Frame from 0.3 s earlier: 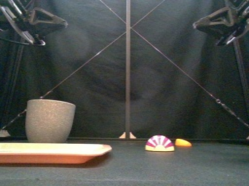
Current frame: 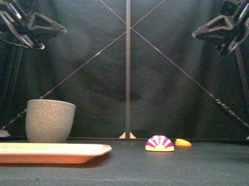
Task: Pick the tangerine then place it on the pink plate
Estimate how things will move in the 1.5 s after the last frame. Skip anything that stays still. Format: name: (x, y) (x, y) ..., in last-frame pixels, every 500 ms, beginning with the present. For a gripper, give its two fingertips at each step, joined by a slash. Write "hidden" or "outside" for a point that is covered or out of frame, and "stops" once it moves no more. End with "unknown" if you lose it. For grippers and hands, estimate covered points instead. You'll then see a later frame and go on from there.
left gripper: (66, 30)/(65, 33) (67, 40)/(65, 42) (64, 49)/(63, 50) (63, 50)/(62, 52)
right gripper: (193, 35)/(194, 36) (184, 74)/(187, 85) (172, 100)/(182, 110) (174, 133)/(186, 139)

